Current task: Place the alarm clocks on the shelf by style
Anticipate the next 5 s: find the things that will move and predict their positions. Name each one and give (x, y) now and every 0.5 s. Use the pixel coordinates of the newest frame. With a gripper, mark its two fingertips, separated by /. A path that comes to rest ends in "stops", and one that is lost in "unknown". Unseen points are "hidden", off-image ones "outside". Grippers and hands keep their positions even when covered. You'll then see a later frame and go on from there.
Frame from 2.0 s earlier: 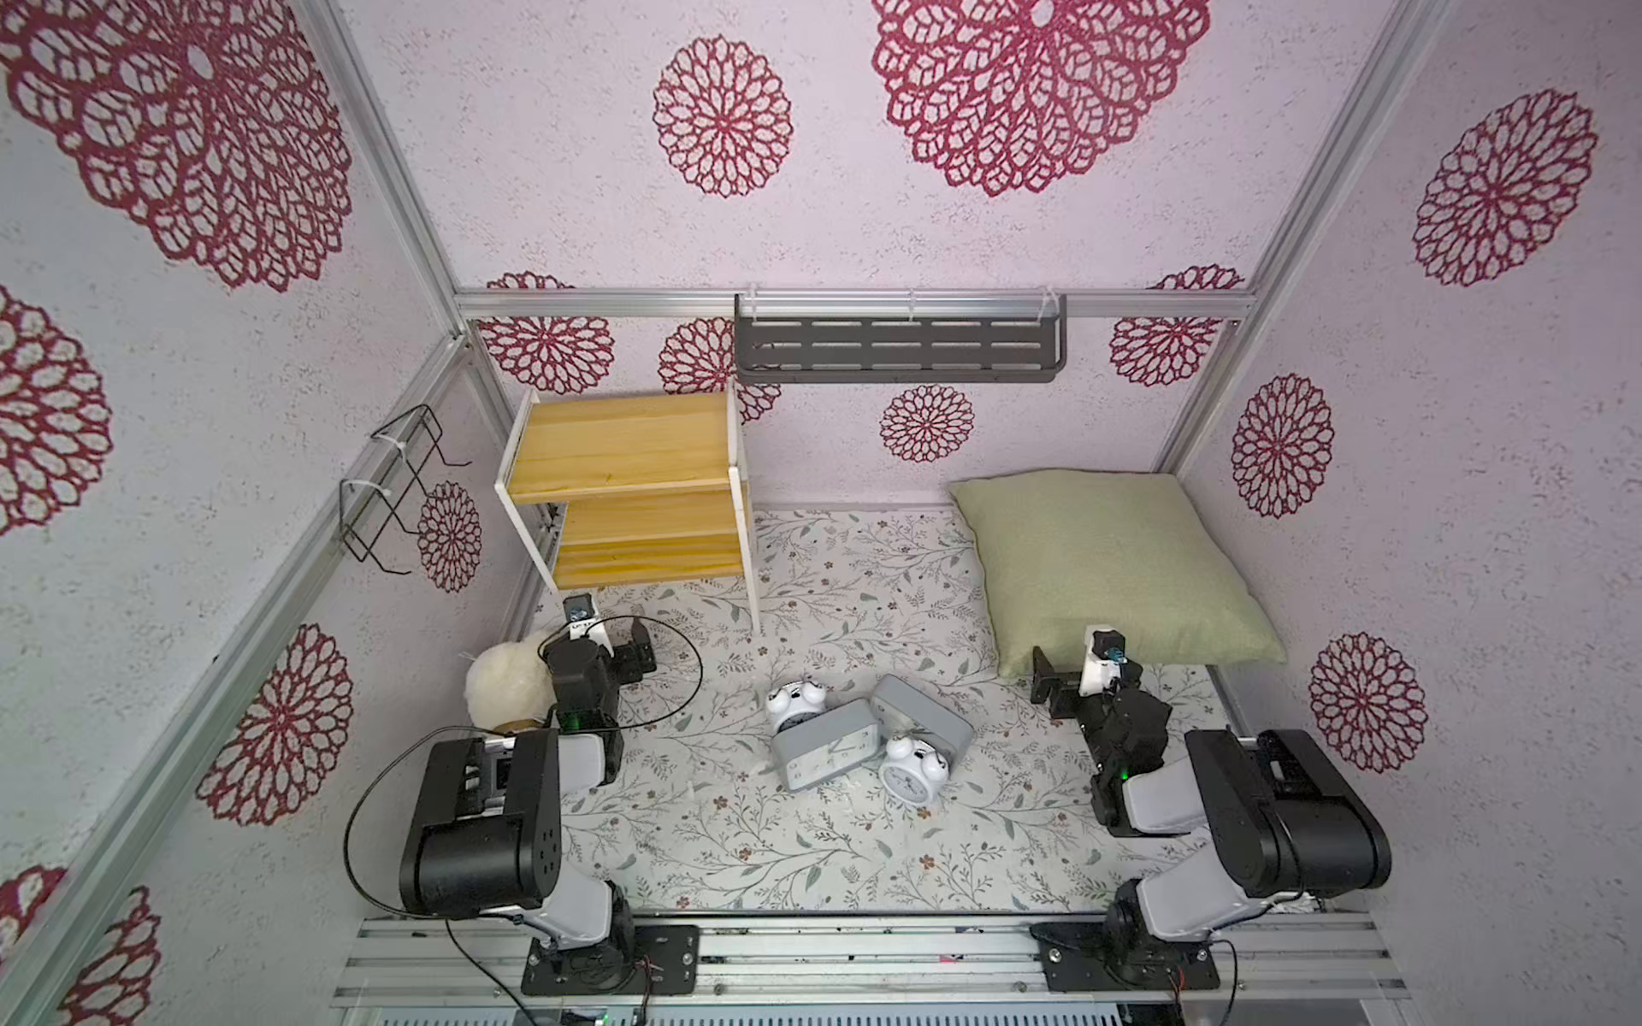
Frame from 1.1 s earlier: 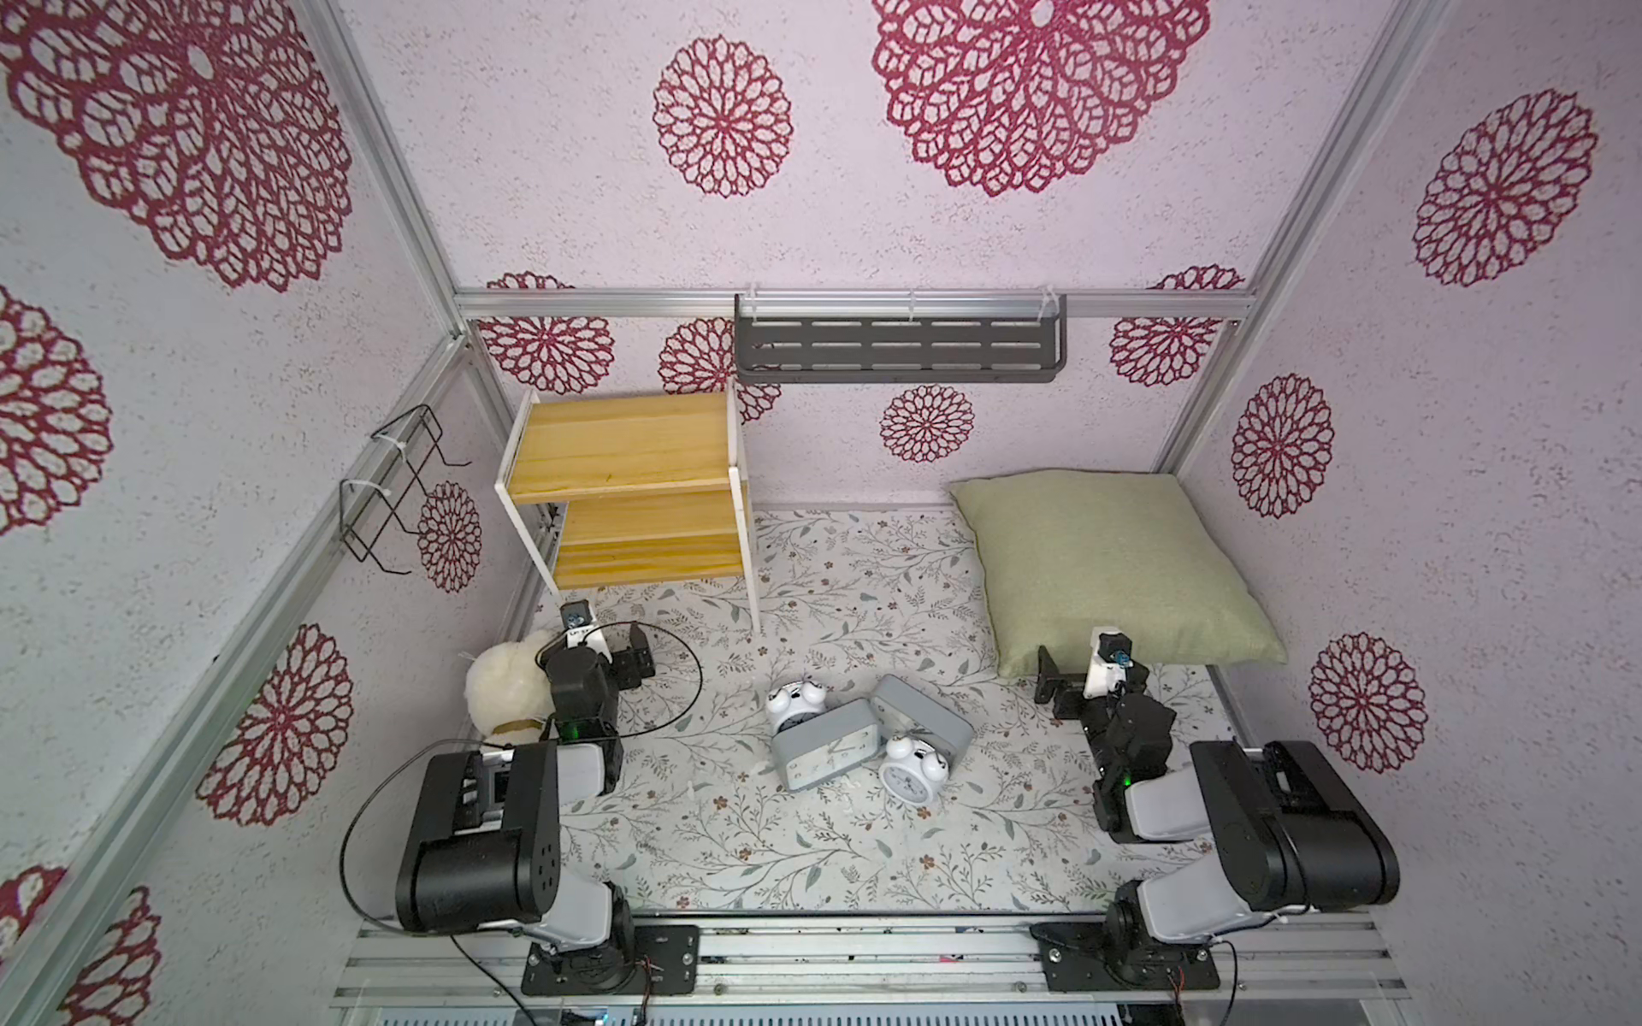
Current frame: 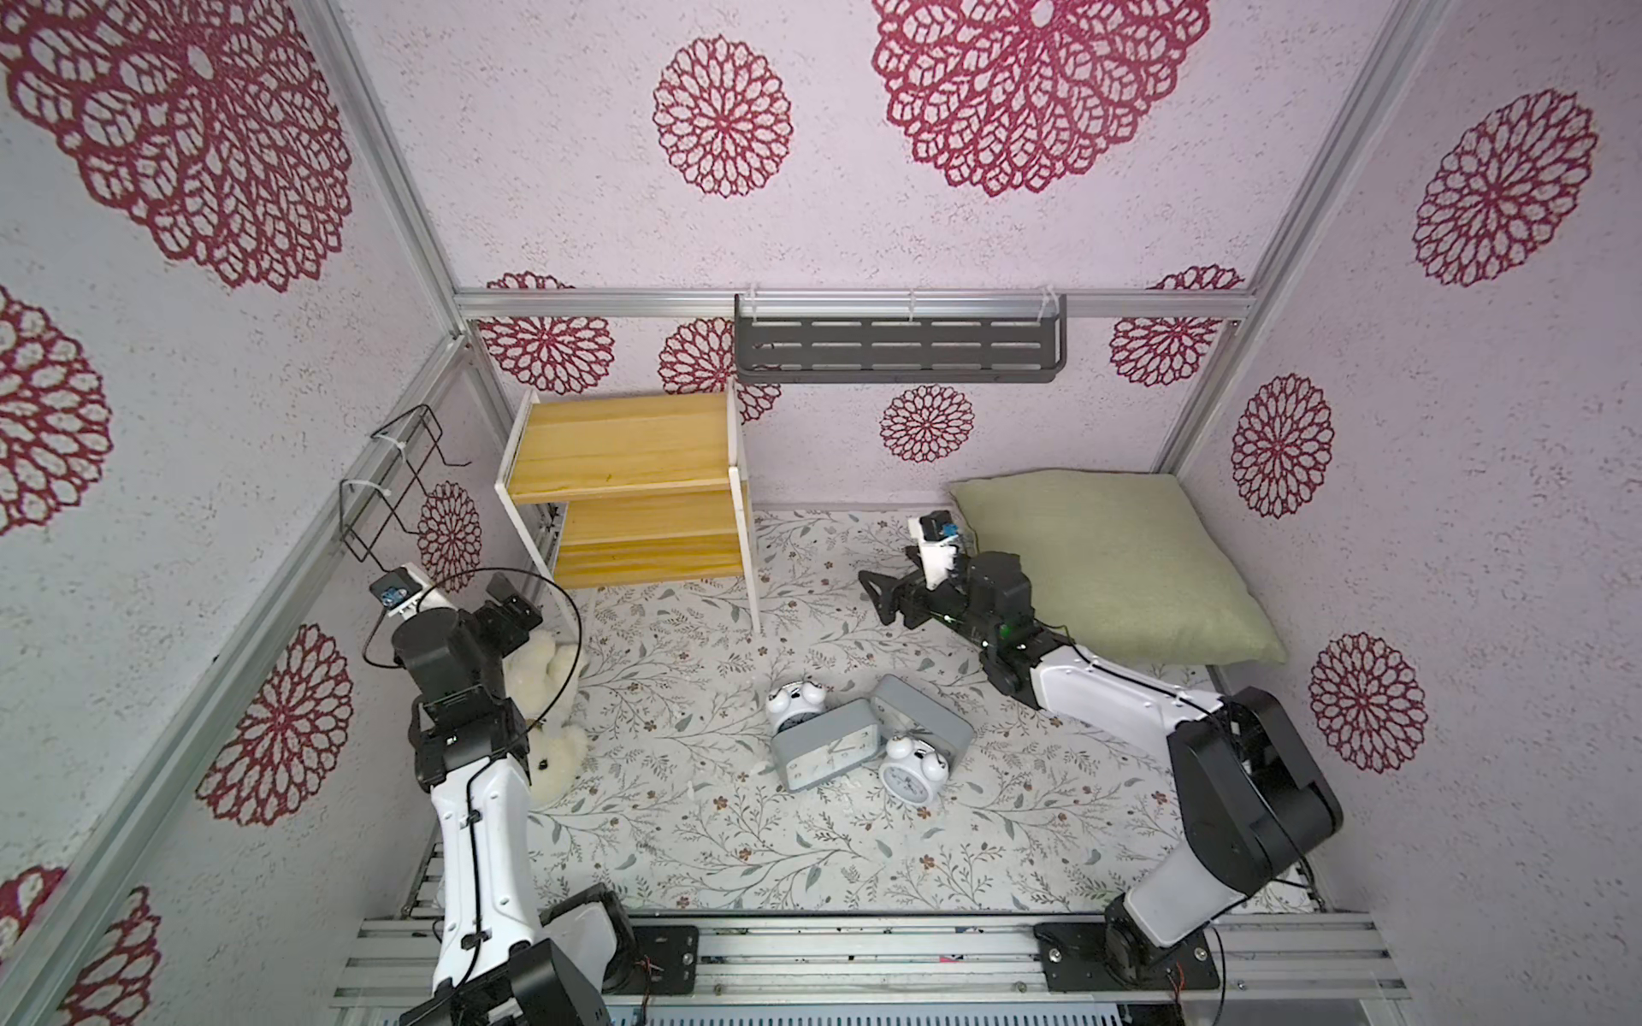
wooden two-tier shelf with white frame: (636, 500) (636, 500) (636, 500) (642, 500) (676, 504) (706, 503) (750, 503) (815, 508) (856, 522) (871, 532) (872, 534)
robot's left gripper: (439, 622)/(503, 578) (445, 605)/(512, 569) (454, 573)/(515, 546) (480, 561)/(536, 542) (513, 545)/(567, 536) (570, 520)/(600, 521) (639, 518)/(647, 520) (709, 525)/(717, 528) (754, 545)/(762, 548) (758, 561)/(768, 565) (734, 581)/(777, 589)
robot's right gripper: (860, 575)/(906, 551) (753, 561)/(792, 528) (723, 529)/(752, 507) (736, 522)/(741, 518) (770, 536)/(775, 532) (796, 535)/(801, 531) (837, 536)/(842, 532) (907, 542)/(912, 539) (954, 556)/(961, 553) (965, 577)/(975, 573) (956, 600)/(1008, 579)

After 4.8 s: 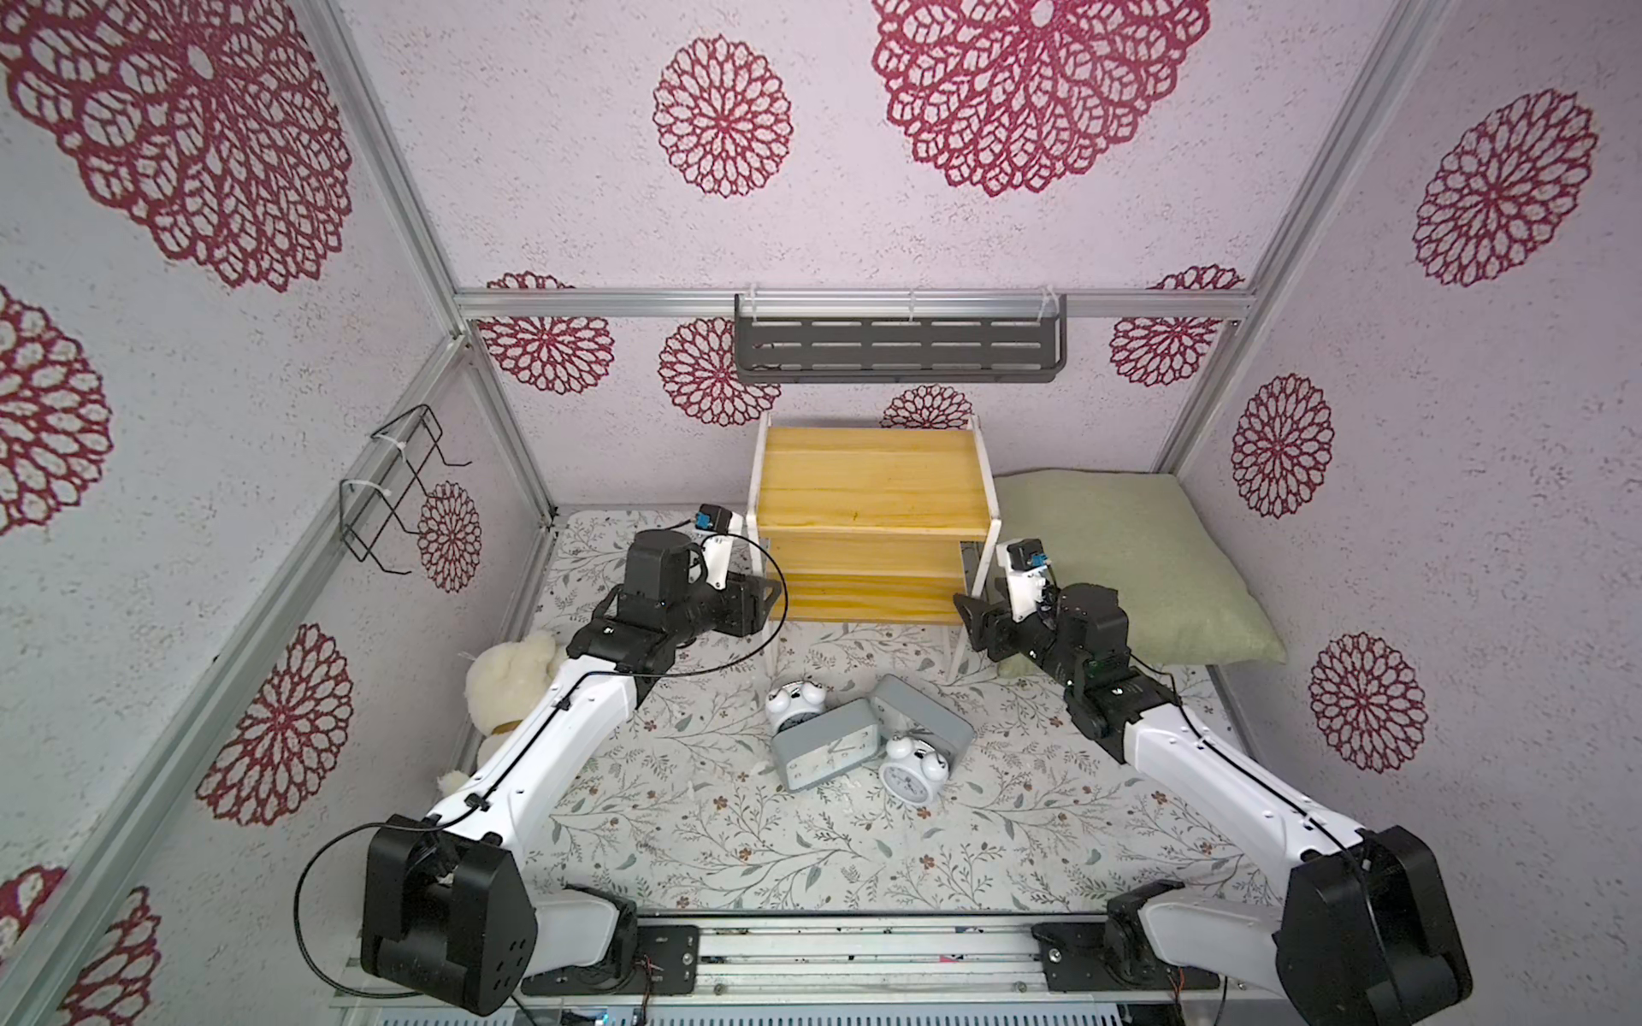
grey rectangular alarm clock: (921, 718) (921, 718) (921, 718) (921, 718) (921, 717) (925, 709) (924, 686) (904, 661) (885, 664) (875, 667) (872, 667)
robot's left gripper: (744, 580)/(780, 588) (706, 582)/(757, 591) (695, 598)/(748, 607) (693, 604)/(746, 613) (693, 607)/(745, 617) (693, 610)/(745, 620) (706, 607)/(757, 623) (756, 585)/(797, 623) (791, 598)/(813, 656) (809, 615)/(819, 673) (823, 637)/(824, 671)
robot's right gripper: (957, 598)/(997, 583) (981, 627)/(1034, 603) (954, 719)/(996, 696) (938, 747)/(984, 719) (939, 744)/(973, 723) (942, 741)/(965, 726) (948, 716)/(970, 700) (934, 685)/(952, 663) (926, 692)/(940, 665) (917, 691)/(928, 661) (913, 690)/(922, 659)

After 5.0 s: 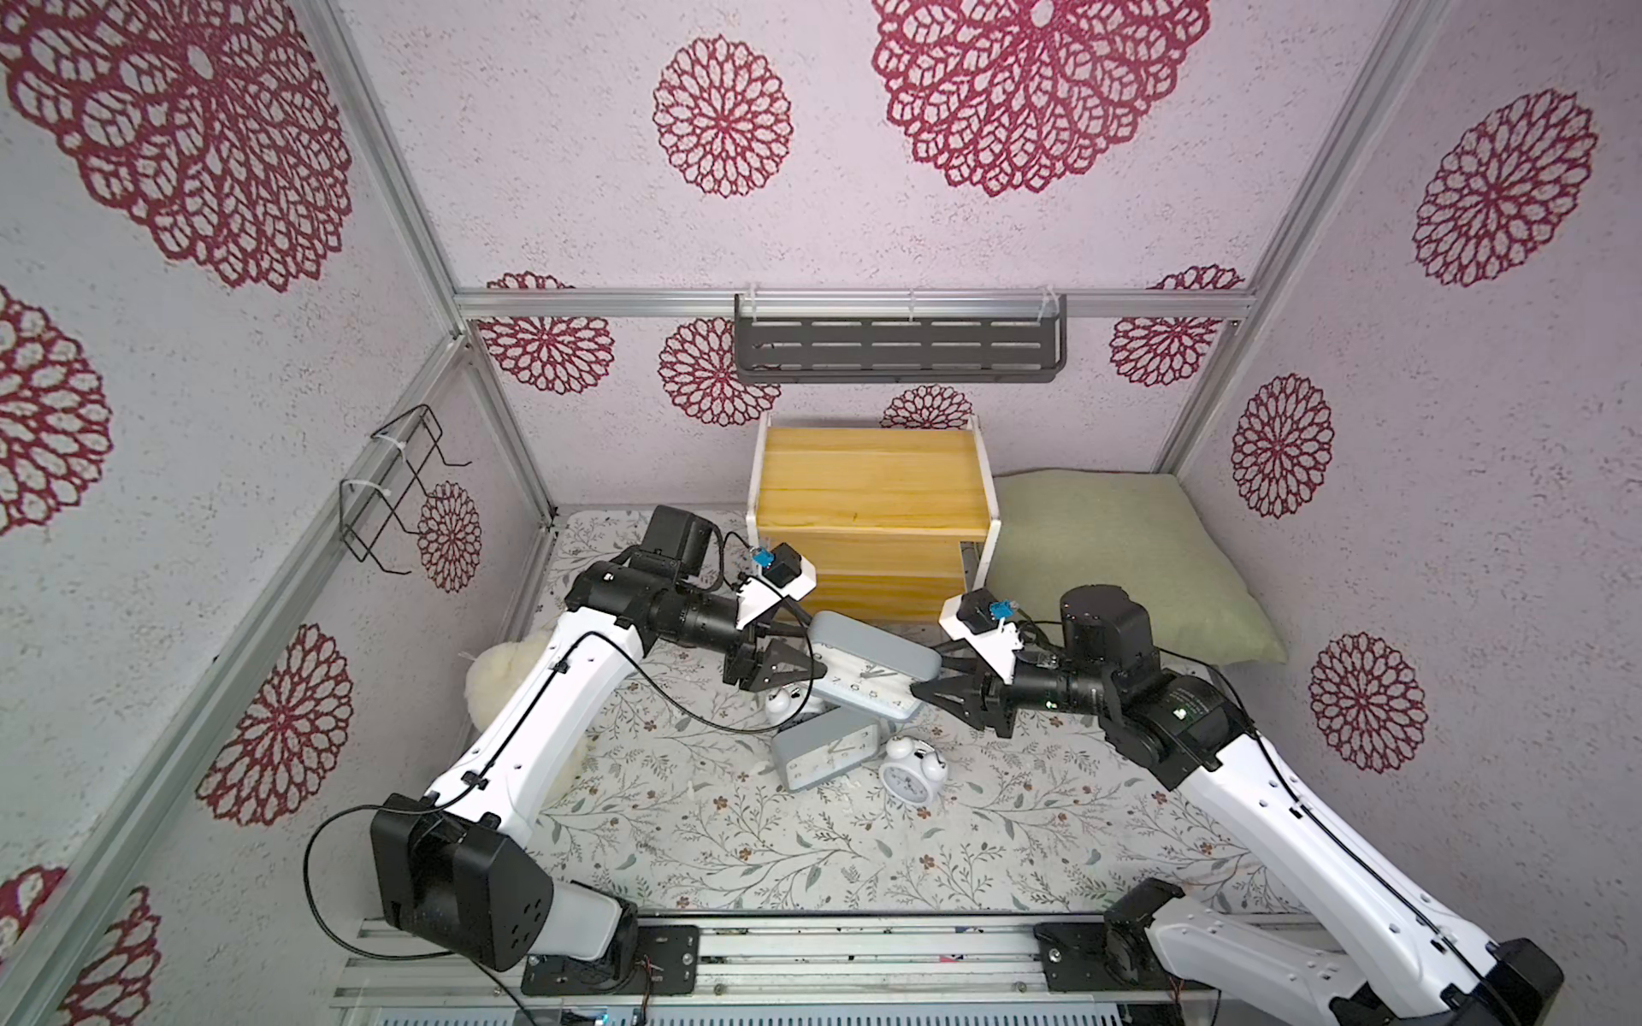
grey rectangular alarm clock: (872, 667) (863, 669) (824, 669) (740, 644) (692, 583) (686, 542) (707, 538) (722, 551) (743, 560) (768, 558) (792, 557)
robot's left gripper: (823, 635)/(824, 673) (822, 641)/(822, 669) (788, 649)/(799, 675) (705, 650)/(728, 671) (629, 598)/(660, 607) (656, 539)/(678, 548) (666, 541)/(686, 551) (683, 547)/(699, 562) (701, 556)/(713, 574) (726, 543)/(735, 564) (753, 540)/(759, 561)
robot's right gripper: (913, 690)/(923, 659) (914, 691)/(924, 660) (916, 668)/(948, 610) (925, 650)/(968, 597) (949, 635)/(999, 593) (975, 597)/(1024, 572) (971, 573)/(1013, 557) (974, 563)/(998, 555) (975, 559)/(990, 553) stops

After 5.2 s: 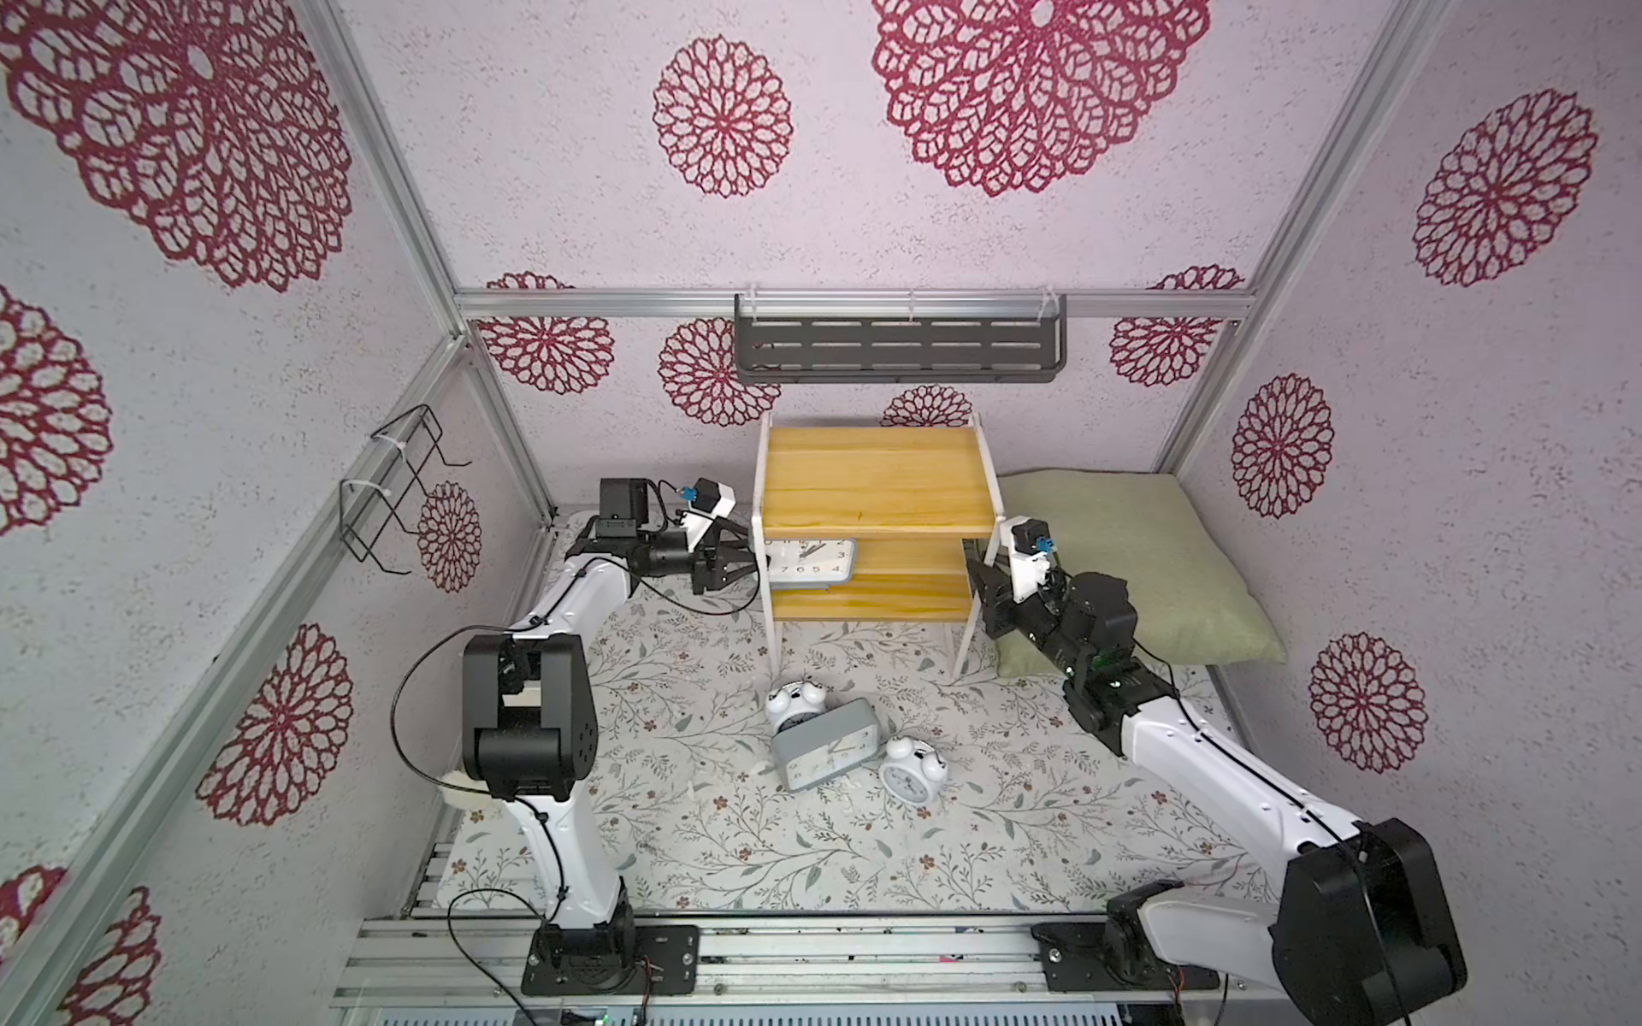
robot's left gripper: (763, 539)/(768, 560) (777, 543)/(780, 563) (779, 542)/(783, 567) (775, 529)/(785, 564) (774, 532)/(785, 566) (774, 537)/(782, 571) (768, 536)/(779, 573) (736, 536)/(756, 574) (698, 557)/(732, 590) (725, 616)/(764, 651) (772, 699)/(810, 730)
robot's right gripper: (969, 562)/(984, 555) (968, 563)/(983, 556) (968, 563)/(983, 557) (967, 564)/(983, 557) (967, 564)/(984, 556) (967, 565)/(984, 557) (967, 568)/(984, 560) (966, 569)/(987, 559) (963, 577)/(1008, 557) (971, 596)/(1029, 571) (992, 632)/(1052, 609)

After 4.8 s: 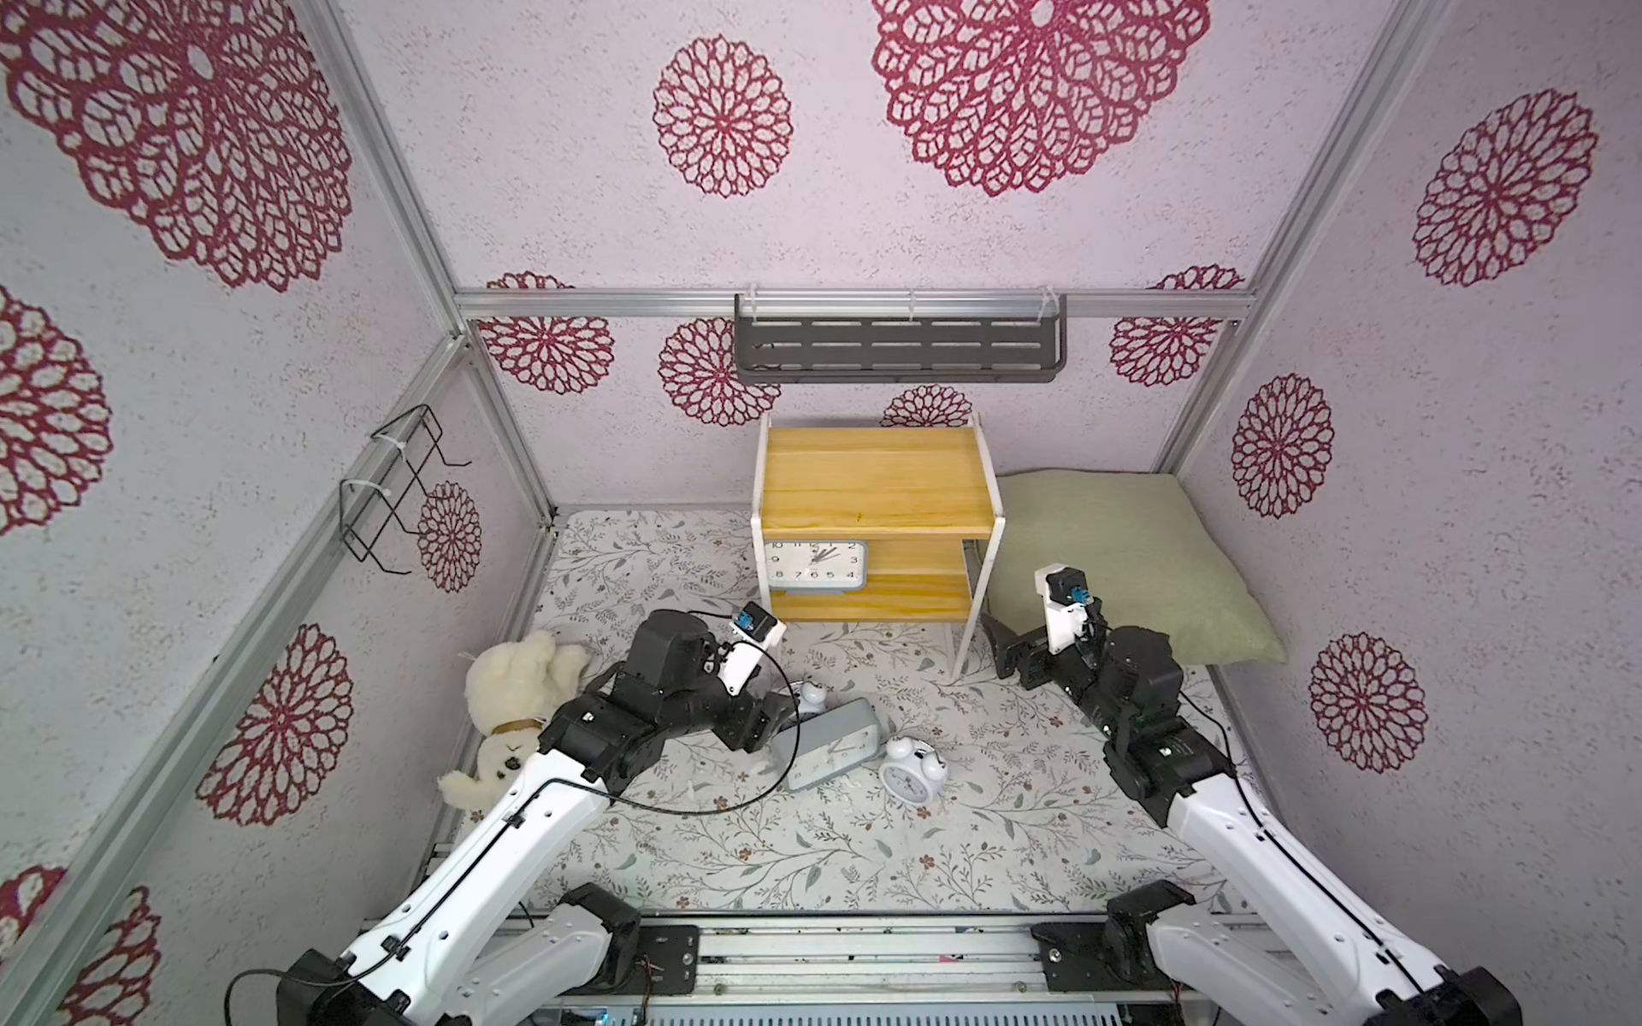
grey rectangular alarm clock: (826, 744) (826, 744) (826, 744) (829, 741) (837, 734) (849, 699) (861, 676) (877, 687) (887, 687) (894, 681) (915, 678)
robot's left gripper: (758, 672)/(796, 705) (771, 717)/(810, 746) (772, 731)/(809, 762) (786, 742)/(807, 763) (795, 741)/(813, 764) (795, 676)/(812, 704) (810, 660)/(820, 692) (829, 665)/(831, 699) (842, 661)/(842, 694) (844, 659)/(844, 691) (831, 606)/(845, 663)
robot's right gripper: (984, 616)/(1043, 592) (993, 641)/(1051, 620) (991, 642)/(1049, 621) (991, 642)/(1049, 621) (989, 643)/(1046, 620) (971, 662)/(1019, 627) (942, 701)/(970, 652) (938, 711)/(957, 656) (935, 705)/(943, 665) (936, 701)/(942, 671) (954, 693)/(968, 666)

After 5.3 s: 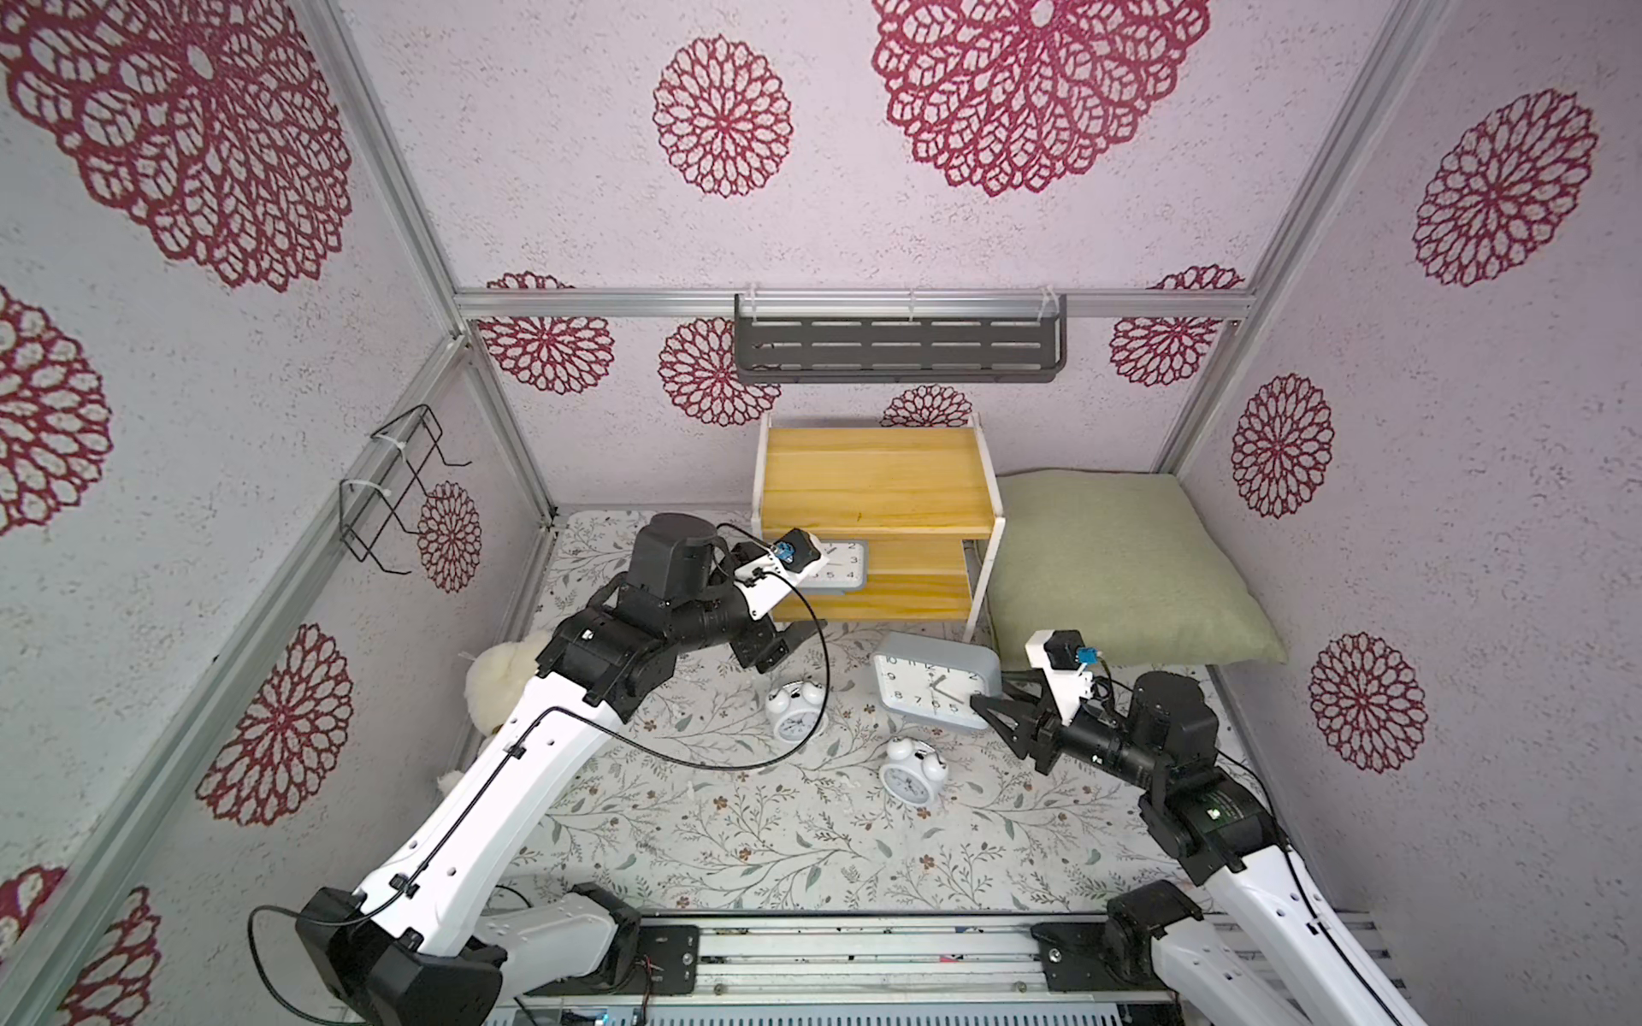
grey rectangular alarm clock: (936, 682) (994, 672) (1035, 654) (1053, 611) (1060, 560) (1037, 549) (1000, 550) (974, 553) (953, 555) (931, 562) (929, 564)
robot's left gripper: (790, 570)/(822, 624) (728, 551)/(777, 589) (719, 550)/(769, 583) (717, 557)/(764, 581) (737, 561)/(766, 576) (752, 561)/(769, 571) stops
robot's right gripper: (972, 700)/(990, 679) (1022, 690)/(1049, 677) (1051, 672)/(1084, 663) (1060, 627)/(1094, 620) (1076, 581)/(1108, 574) (1059, 567)/(1085, 555) (1030, 570)/(1049, 552) (1012, 567)/(1024, 546) (987, 558)/(995, 537) (974, 564)/(978, 543) (972, 565)/(976, 544)

